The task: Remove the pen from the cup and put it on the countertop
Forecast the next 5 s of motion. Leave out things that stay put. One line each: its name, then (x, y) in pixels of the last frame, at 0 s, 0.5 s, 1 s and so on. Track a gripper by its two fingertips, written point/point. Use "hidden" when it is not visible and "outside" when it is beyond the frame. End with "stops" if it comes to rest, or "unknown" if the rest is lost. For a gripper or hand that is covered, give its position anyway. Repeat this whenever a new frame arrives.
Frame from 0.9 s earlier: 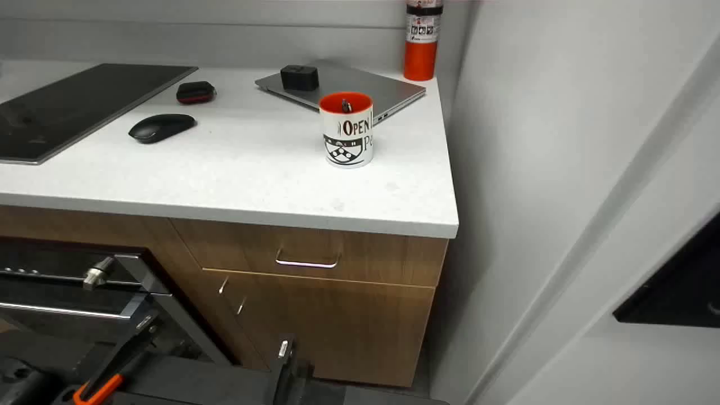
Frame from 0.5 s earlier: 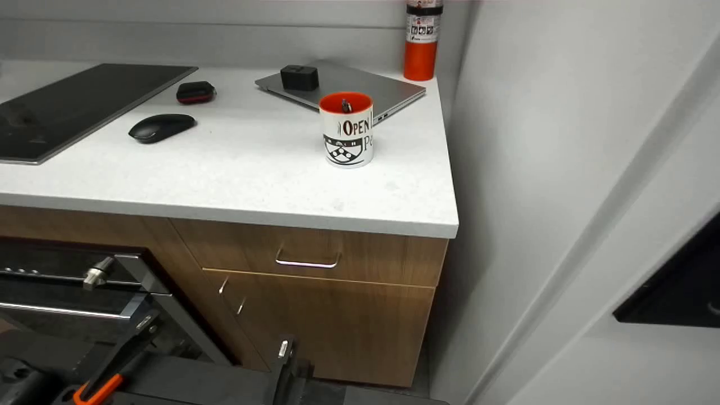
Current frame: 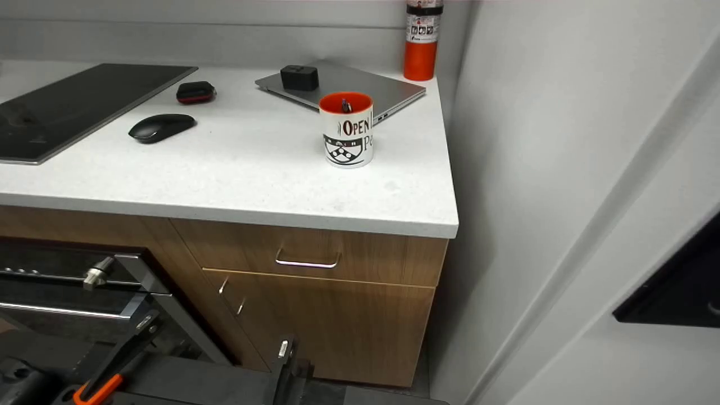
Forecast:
black pen: (348, 126) (348, 126) (348, 126) (348, 126) (348, 126) (349, 126) (355, 96) (332, 25) (319, 45) (310, 88) (303, 126)
black robot gripper: outside (281, 62)/(351, 69) (282, 64)/(351, 70) (304, 93)/(368, 103) (323, 108)/(365, 117) (339, 115)/(352, 118) (341, 86)/(348, 87) (313, 16)/(320, 16) (303, 43)/(313, 42) (298, 95)/(312, 92) (295, 141)/(311, 136)

